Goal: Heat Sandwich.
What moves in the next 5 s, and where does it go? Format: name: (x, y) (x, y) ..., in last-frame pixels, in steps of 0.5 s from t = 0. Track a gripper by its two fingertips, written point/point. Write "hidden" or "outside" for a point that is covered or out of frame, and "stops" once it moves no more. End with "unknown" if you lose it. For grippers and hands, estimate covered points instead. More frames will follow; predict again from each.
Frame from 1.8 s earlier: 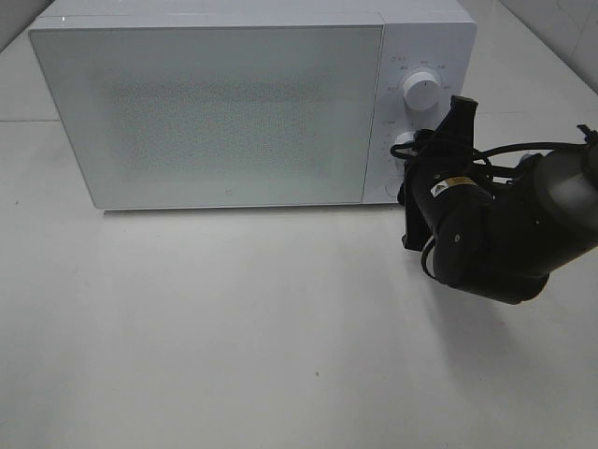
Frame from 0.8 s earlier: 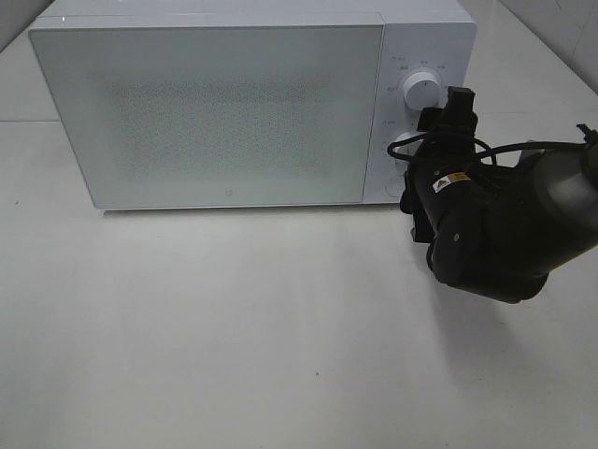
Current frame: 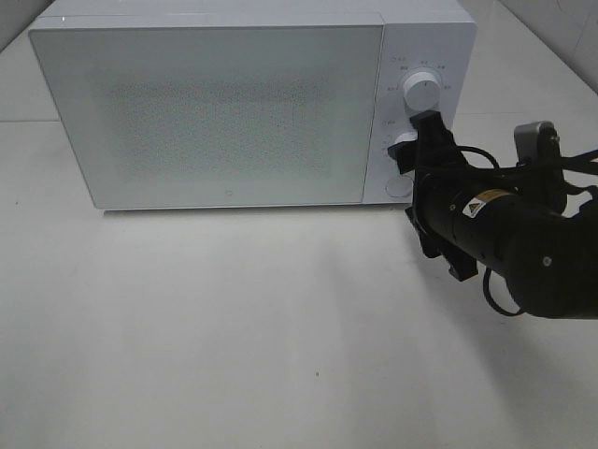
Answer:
black robot gripper: (404, 150)/(417, 206) (422, 180)/(436, 216) (441, 210)/(456, 226) (452, 228)/(467, 232) outside outside outside outside outside outside outside

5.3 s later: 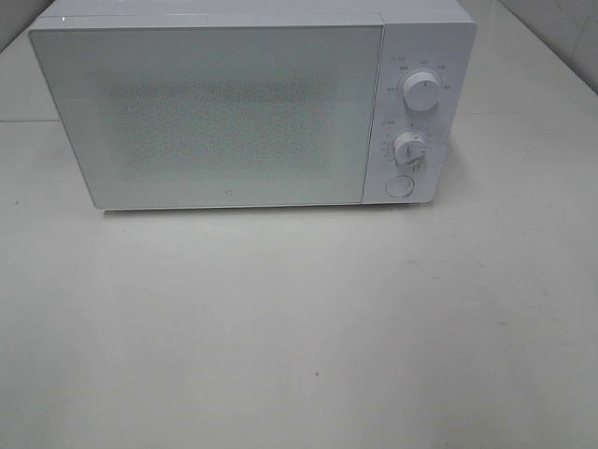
black robot gripper: outside outside (581, 120)/(585, 101) (528, 172)/(534, 143) (443, 215)/(455, 183) (390, 235)/(407, 205) (394, 203)/(406, 188) (422, 194)/(425, 208) (429, 203)/(430, 220) (414, 199)/(415, 211) (398, 191)/(400, 200)

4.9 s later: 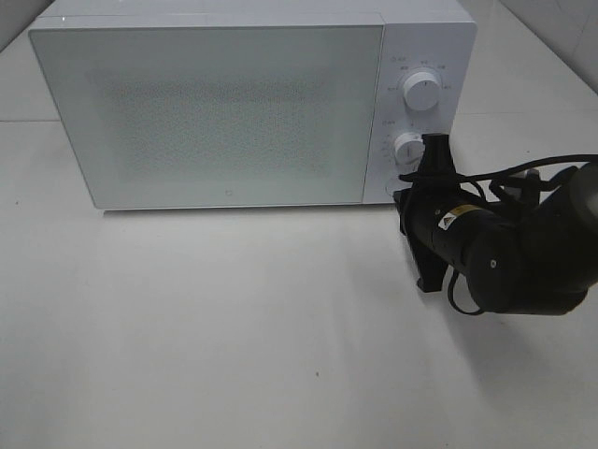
white microwave door: (215, 116) (215, 116) (209, 140) (193, 171) (156, 199) (129, 215) stops
black robot gripper: (400, 194)/(402, 203) (394, 184)/(396, 192) (394, 183)/(396, 191) (394, 182)/(396, 190) (394, 182)/(396, 190) (393, 182)/(395, 189) (389, 176)/(391, 183) (384, 183)/(388, 190) (389, 214)/(402, 223) (393, 235)/(427, 252) (438, 260)/(432, 252)

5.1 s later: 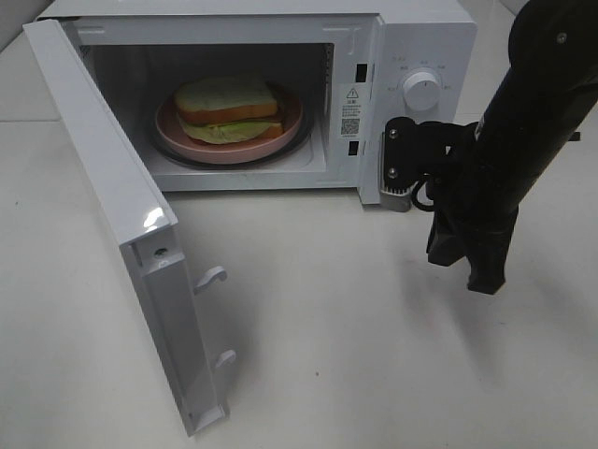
black robot gripper: (448, 265)/(433, 251) (437, 265)/(426, 241) (428, 280)/(432, 255) (389, 227)/(399, 201) (345, 200)/(352, 175) (304, 191)/(308, 168) (276, 186)/(279, 164) (264, 175)/(266, 152) (253, 175)/(254, 150) (250, 168)/(251, 149) (254, 157)/(254, 148)

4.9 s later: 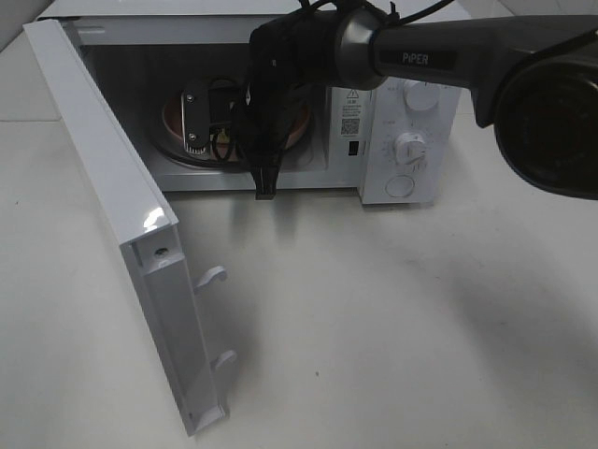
pink plate: (236, 119) (240, 120) (243, 124) (240, 136) (242, 141) (258, 152) (290, 172) (322, 192) (365, 209) (436, 207) (508, 205)
sandwich: (235, 108) (239, 109) (242, 113) (239, 121) (239, 126) (255, 137) (290, 155) (325, 173) (370, 190) (434, 189) (506, 188)
black robot gripper: (254, 157)/(254, 148) (260, 157)/(260, 148) (269, 160)/(269, 151) (276, 168)/(276, 159) (290, 172)/(290, 163) (315, 184)/(315, 174) (355, 204)/(355, 194) (394, 225)/(394, 213) (447, 243)/(447, 231) (509, 250)/(509, 238) (566, 258)/(566, 245)

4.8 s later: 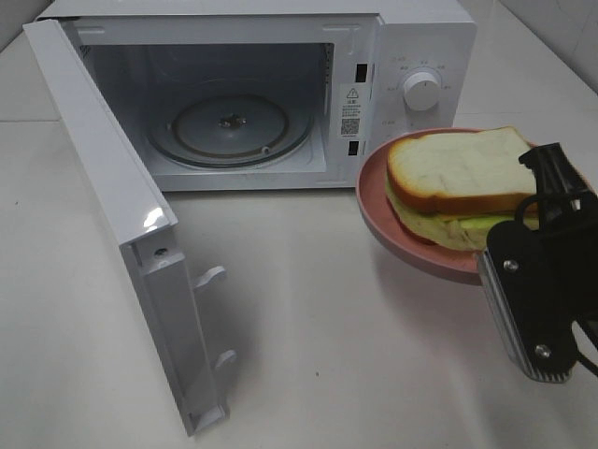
pink plate: (474, 206) (548, 205) (596, 192) (596, 187) (596, 187) hidden hidden hidden hidden hidden hidden
sandwich: (469, 188) (548, 187) (596, 176) hidden (596, 175) hidden hidden hidden hidden hidden hidden
black robot gripper: (542, 254)/(542, 241) (593, 262)/(593, 249) (596, 245)/(596, 234) (596, 239)/(596, 227) (583, 228)/(583, 217) (596, 224)/(596, 212) (596, 222)/(596, 210) (596, 231)/(596, 220) (596, 241)/(596, 230) (596, 253)/(596, 241) (596, 255)/(596, 234)

